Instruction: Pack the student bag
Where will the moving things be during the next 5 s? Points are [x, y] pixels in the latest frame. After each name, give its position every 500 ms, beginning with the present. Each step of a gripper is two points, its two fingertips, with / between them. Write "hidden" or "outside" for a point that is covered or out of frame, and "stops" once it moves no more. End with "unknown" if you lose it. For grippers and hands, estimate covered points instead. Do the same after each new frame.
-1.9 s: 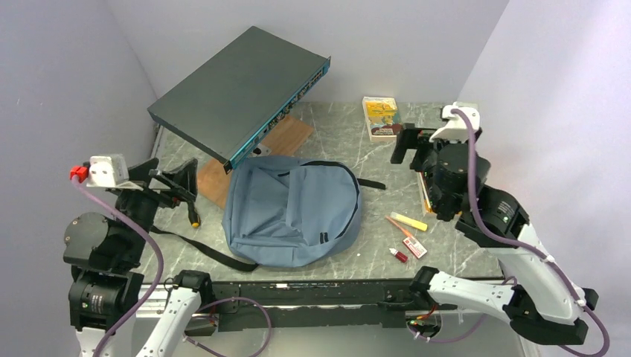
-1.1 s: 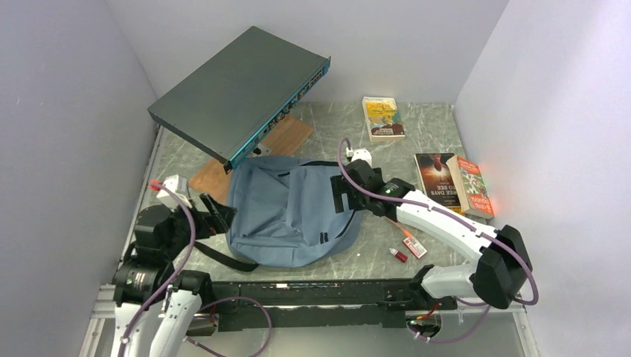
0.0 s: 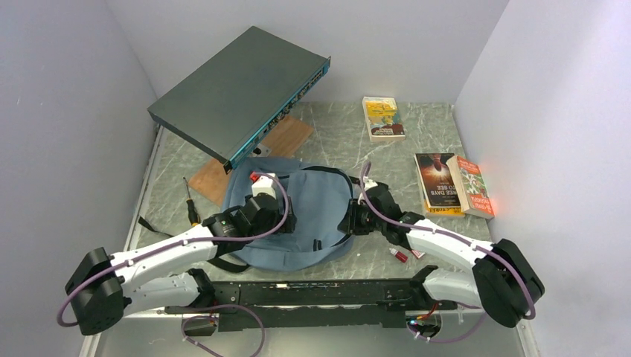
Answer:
robot's left gripper: [272, 218]/[295, 218] [282, 216]/[282, 216] [283, 214]/[283, 214] [278, 212]/[284, 212] [275, 251]/[289, 239] [291, 262]/[302, 245] [291, 251]/[295, 246] [291, 248]/[293, 247] [291, 248]/[293, 246] [289, 248]/[291, 245] [288, 243]/[298, 235]
robot's right gripper: [338, 227]/[342, 227] [329, 226]/[342, 223] [330, 236]/[345, 240] [323, 245]/[323, 246] [320, 235]/[320, 235] [319, 235]/[319, 235] [324, 240]/[326, 239] [332, 228]/[343, 225] [313, 233]/[321, 229] [311, 237]/[315, 235] [313, 231]/[313, 231]

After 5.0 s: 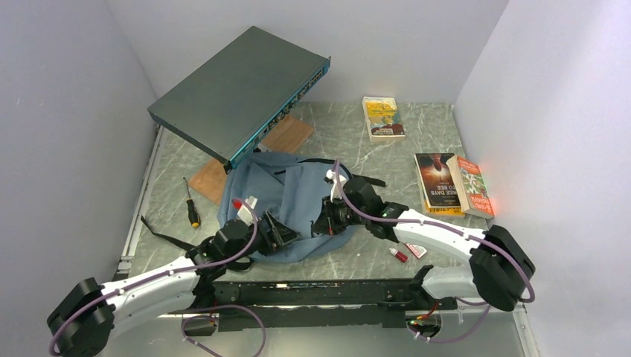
robot's left gripper: [289, 241]/[300, 234] [291, 237]/[311, 243] [299, 235]/[308, 236] [280, 239]/[303, 240] [307, 207]/[331, 215] [320, 210]/[336, 216] [328, 224]/[328, 224] [309, 238]/[325, 247] [324, 197]/[343, 203] [332, 205]/[345, 210] [325, 197]/[346, 203]
robot's right gripper: [312, 229]/[313, 229] [313, 224]/[313, 224] [326, 218]/[326, 218] [350, 197]/[350, 197] [345, 197]/[345, 197] [343, 198]/[343, 198] [353, 193]/[353, 193] [352, 174]/[352, 174] [350, 177]/[350, 177] [340, 180]/[340, 180] [338, 179]/[338, 179]

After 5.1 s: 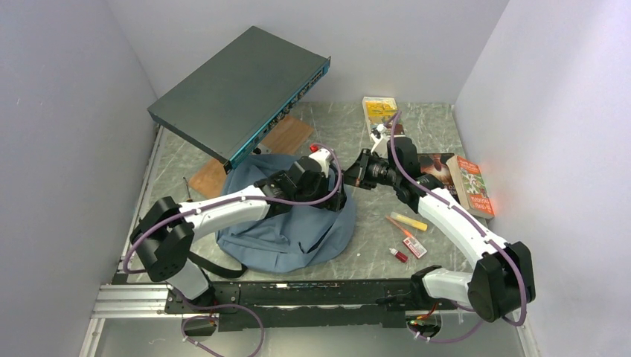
robot's left gripper: [325, 197]/[346, 203] [314, 216]/[335, 228] [332, 235]/[332, 235] [337, 246]/[337, 246] [336, 242]/[336, 242] [330, 232]/[342, 241] [308, 200]/[332, 214] [299, 207]/[322, 217] [305, 209]/[326, 222] [307, 214]/[323, 231] [309, 215]/[325, 232]
robot's right gripper: [337, 179]/[337, 179] [337, 182]/[337, 182] [339, 180]/[339, 180] [323, 163]/[323, 163] [313, 162]/[313, 162] [331, 157]/[347, 160] [340, 192]/[358, 192] [344, 199]/[347, 199] [381, 158]/[402, 168] [461, 174]/[470, 202] [483, 195]/[479, 223]

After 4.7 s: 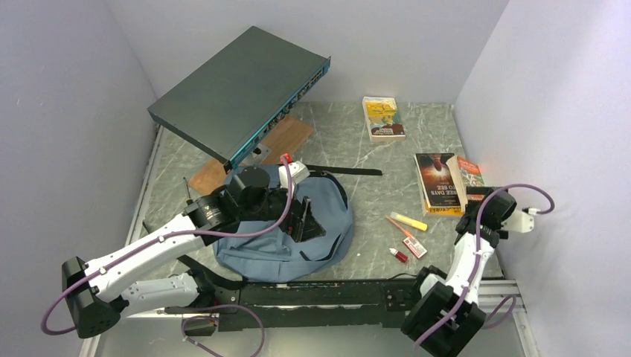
orange and green book: [471, 186] [465, 178] [459, 169] [453, 160] [447, 152] [410, 159] [370, 168] stops
robot's left gripper: [309, 214]/[325, 232] [309, 215]/[324, 232] [309, 216]/[325, 232] [308, 216]/[324, 232] [301, 215]/[320, 229] [315, 235]/[328, 241] [330, 236]/[338, 240] [329, 239]/[339, 245] [323, 233]/[337, 241] [325, 237]/[334, 243] [327, 242]/[337, 247]
robot's right gripper: [475, 190]/[476, 219] [482, 202]/[476, 228] [477, 197]/[473, 219] [474, 200]/[473, 204] [459, 161]/[461, 165] [386, 166]/[390, 167] [386, 171]/[390, 172] stops

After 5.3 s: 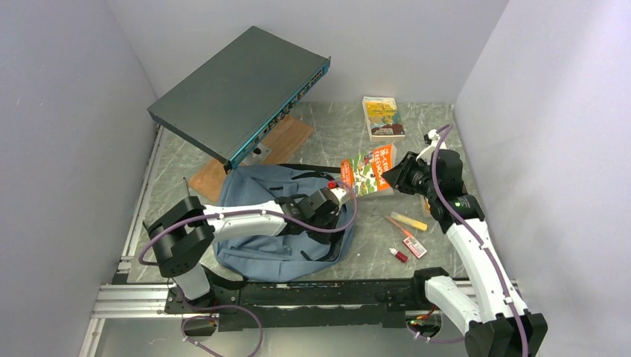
orange and green book: [368, 172] [383, 178] [381, 178] [378, 179] [378, 180] [378, 181] [372, 178] [355, 185] [339, 202] [331, 198] [330, 200]
robot's left gripper: [331, 240]/[332, 240] [314, 208]/[314, 208] [316, 221]/[338, 231] [323, 235]/[334, 241] [333, 239]/[340, 242] [336, 235]/[336, 235] [308, 209]/[308, 209] [304, 206]/[304, 206] [316, 217]/[317, 218] [310, 189]/[337, 198] [322, 194]/[322, 194]
robot's right gripper: [384, 174]/[389, 175] [398, 174]/[404, 175] [396, 177]/[401, 178] [394, 178]/[399, 179] [393, 180]/[399, 181] [393, 180]/[399, 181] [394, 178]/[399, 179] [372, 187]/[376, 189] [355, 196]/[358, 198] [348, 193]/[350, 195] [349, 195]/[351, 198]

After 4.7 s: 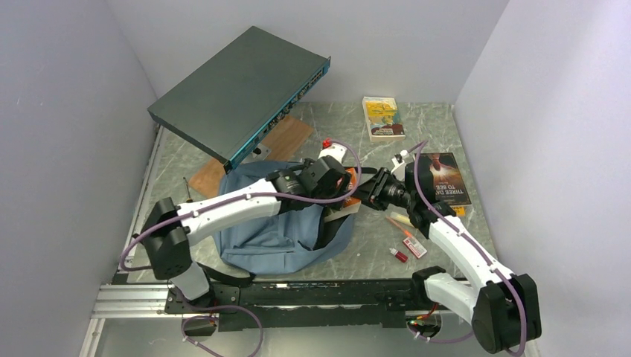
blue backpack: [285, 218] [284, 213] [283, 210] [286, 213] [292, 216] [295, 219] [295, 219] [297, 221] stops
robot's left gripper: [315, 189]/[339, 198] [310, 186]/[310, 186] [292, 180]/[292, 180] [316, 185]/[316, 185] [331, 189]/[331, 189] [328, 195]/[328, 195] [309, 186]/[309, 186] [309, 193]/[309, 193] [322, 207]/[322, 207] [330, 218]/[330, 218] [334, 220]/[334, 220]
robot's right gripper: [348, 193]/[350, 195] [348, 200]/[351, 202] [347, 205]/[350, 207] [340, 197]/[342, 200] [312, 209]/[314, 211] [302, 203]/[305, 204] [298, 208]/[316, 210] [331, 202]/[351, 199] [378, 157]/[401, 165] [395, 128]/[414, 141] [398, 123]/[409, 138]

